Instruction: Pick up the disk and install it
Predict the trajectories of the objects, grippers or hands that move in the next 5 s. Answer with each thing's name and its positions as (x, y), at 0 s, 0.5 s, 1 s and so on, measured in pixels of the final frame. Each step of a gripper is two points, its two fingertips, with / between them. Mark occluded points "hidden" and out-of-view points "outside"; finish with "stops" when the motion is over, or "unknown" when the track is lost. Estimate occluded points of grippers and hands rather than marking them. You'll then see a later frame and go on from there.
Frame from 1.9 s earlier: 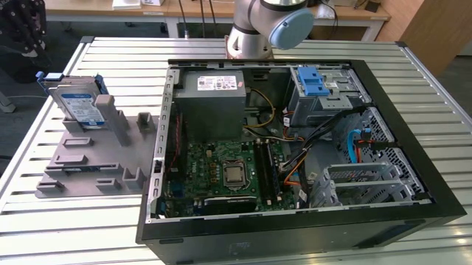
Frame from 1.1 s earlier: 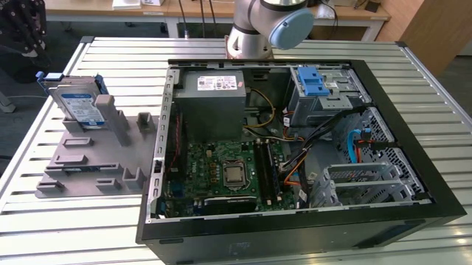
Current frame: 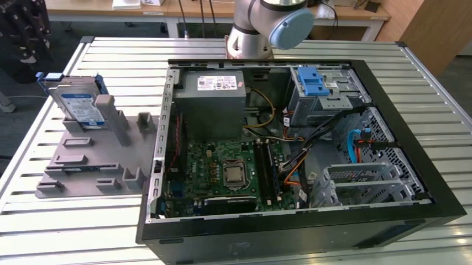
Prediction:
black robot gripper: (44, 74)/(48, 52) (44, 79)/(50, 56) (45, 83)/(52, 60) (46, 87)/(55, 63) (47, 88)/(55, 65) (48, 89)/(56, 66) (49, 90)/(58, 67) (51, 91)/(59, 68) (53, 93)/(61, 70) (55, 94)/(62, 71) (56, 95)/(64, 73)

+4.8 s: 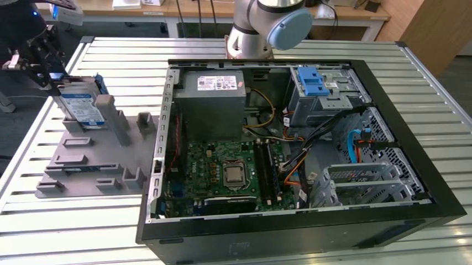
black robot gripper: (56, 94)/(63, 72) (57, 95)/(64, 73) (57, 96)/(65, 74) (58, 97)/(65, 75) (58, 98)/(65, 76) (59, 98)/(66, 77) (59, 97)/(65, 78) (60, 97)/(65, 79) stops

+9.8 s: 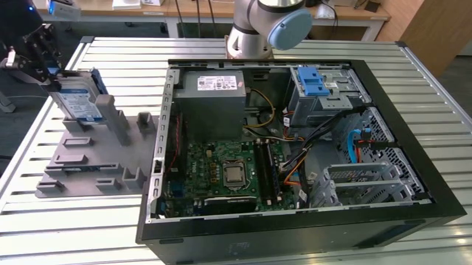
hard disk in blue caddy: (74, 96) (73, 95) (73, 93) (72, 92) (72, 91) (71, 90) (71, 88) (70, 87) (69, 85) stops
black robot gripper: (56, 90)/(60, 77) (55, 88)/(59, 75) (54, 87)/(58, 74) (53, 86)/(57, 72) (53, 84)/(56, 71) (52, 83)/(55, 70) (51, 81)/(54, 68) (49, 79)/(53, 66) (48, 78)/(52, 65) (47, 76)/(50, 63) (46, 75)/(49, 61)

